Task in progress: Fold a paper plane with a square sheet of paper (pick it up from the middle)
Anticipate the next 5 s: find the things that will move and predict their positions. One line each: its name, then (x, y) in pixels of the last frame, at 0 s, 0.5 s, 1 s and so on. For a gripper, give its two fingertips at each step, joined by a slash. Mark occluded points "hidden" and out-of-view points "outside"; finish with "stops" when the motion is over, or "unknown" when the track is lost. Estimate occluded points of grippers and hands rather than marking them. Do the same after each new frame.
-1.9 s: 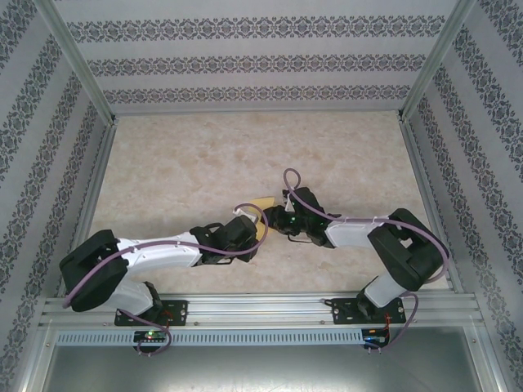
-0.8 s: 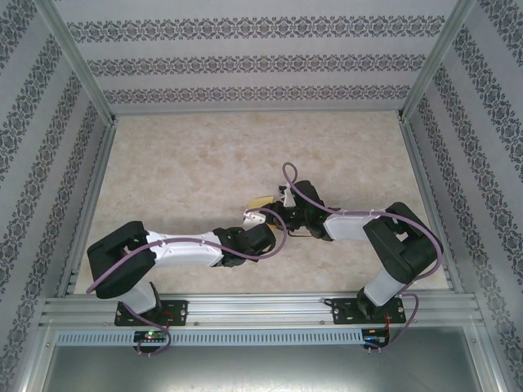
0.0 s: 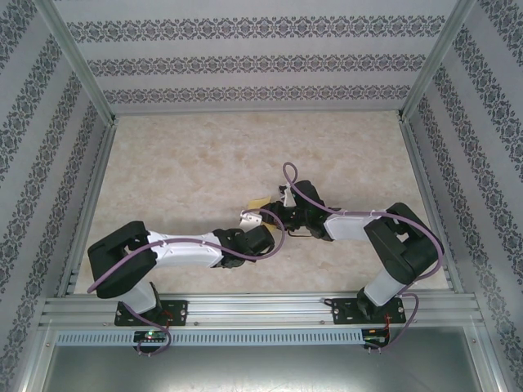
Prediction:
robot's right gripper: (258, 216)/(263, 219) (272, 207)/(279, 210) (260, 218)/(263, 219) (251, 217)/(253, 218) (251, 220)/(253, 221) (253, 219)/(255, 220) (252, 218)/(255, 219) stops

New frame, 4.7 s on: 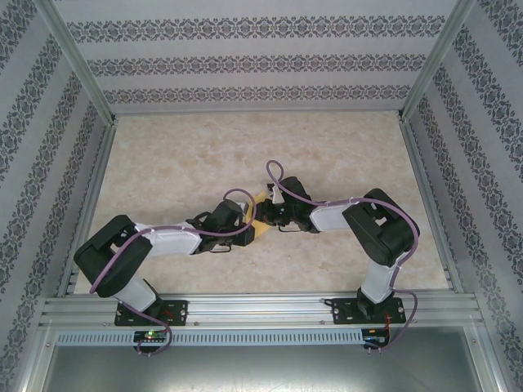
robot's left gripper: (245, 232)/(252, 234) (248, 233)/(249, 233) (254, 236)/(255, 236) (254, 239)/(254, 239) (250, 238)/(250, 238) (249, 238)/(249, 238) (248, 238)/(249, 237) (248, 238)/(248, 237) (249, 238)/(249, 238) (248, 238)/(249, 238) (245, 240)/(247, 239)
robot's right gripper: (251, 215)/(253, 216) (251, 215)/(253, 216) (259, 218)/(261, 219) (260, 220)/(263, 221) (251, 218)/(253, 219) (250, 220)/(253, 221) (248, 216)/(250, 217) (249, 218)/(251, 219) (247, 215)/(249, 216) (248, 220)/(250, 220) (250, 220)/(252, 221)

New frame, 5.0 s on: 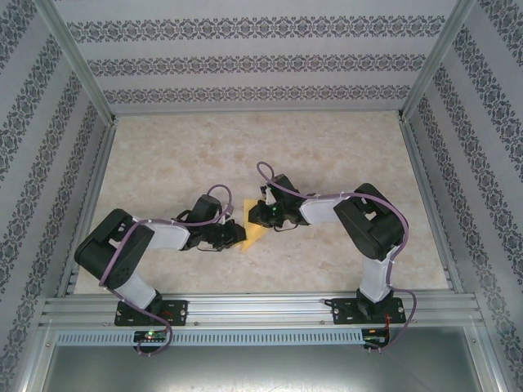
robot's left gripper: (245, 240)/(248, 238) (243, 241)/(243, 241) (244, 243)/(244, 243) (241, 245)/(241, 245) (239, 246)/(241, 246) (241, 249)/(242, 249) (243, 252)/(244, 252) (243, 254)/(244, 254) (238, 251)/(240, 250) (246, 241)/(248, 240) (246, 252)/(248, 251)

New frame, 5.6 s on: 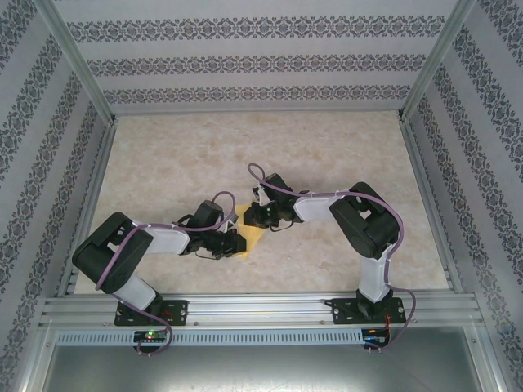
robot's left gripper: (247, 253)/(249, 252) (250, 259)/(253, 259) (246, 263)/(247, 262) (242, 242)/(244, 241) (248, 240)/(250, 239) (247, 242)/(248, 242) (244, 244)/(245, 244) (244, 244)/(244, 244) (243, 243)/(244, 243) (242, 245)/(242, 245) (240, 248)/(240, 248)
robot's right gripper: (245, 224)/(247, 224) (245, 223)/(247, 224) (245, 223)/(247, 224) (244, 222)/(246, 223) (244, 222)/(246, 223) (245, 220)/(248, 221) (248, 209)/(249, 209) (247, 222)/(247, 222) (250, 208)/(250, 208) (259, 197)/(259, 197) (246, 212)/(246, 212)

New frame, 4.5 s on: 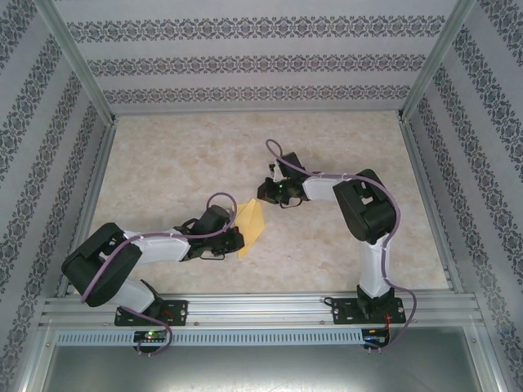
yellow folded paper: (248, 225) (247, 228) (246, 230) (246, 230) (246, 230) (246, 230) (246, 229) (252, 227) (259, 225) stops
robot's right gripper: (258, 197)/(259, 197) (247, 211)/(247, 211) (243, 234)/(243, 234) (242, 238)/(242, 238) (244, 236)/(244, 236) (248, 221)/(250, 221) (253, 206)/(254, 206) (262, 190)/(264, 191) (255, 210)/(257, 211) (266, 201)/(268, 201) (259, 196)/(259, 196)

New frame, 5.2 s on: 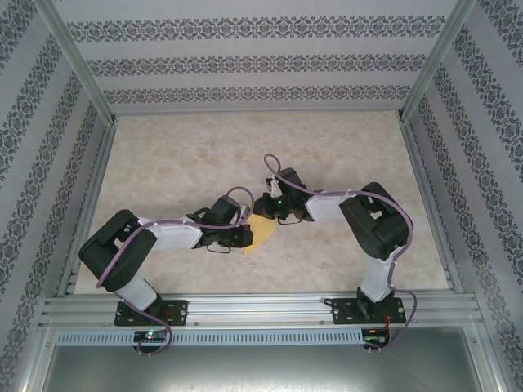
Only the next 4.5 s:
robot's left gripper: (250, 242)/(251, 242) (246, 241)/(249, 241) (253, 237)/(254, 237) (255, 236)/(256, 236) (254, 246)/(255, 245) (252, 253)/(254, 253) (243, 267)/(244, 267) (251, 238)/(253, 238) (252, 245)/(252, 245) (252, 245)/(253, 245)
robot's right gripper: (253, 211)/(254, 211) (254, 215)/(255, 215) (254, 215)/(254, 215) (254, 215)/(254, 215) (251, 218)/(251, 218) (251, 218)/(251, 219) (251, 217)/(251, 217) (254, 215)/(255, 216) (257, 215)/(259, 216) (254, 221)/(254, 221)

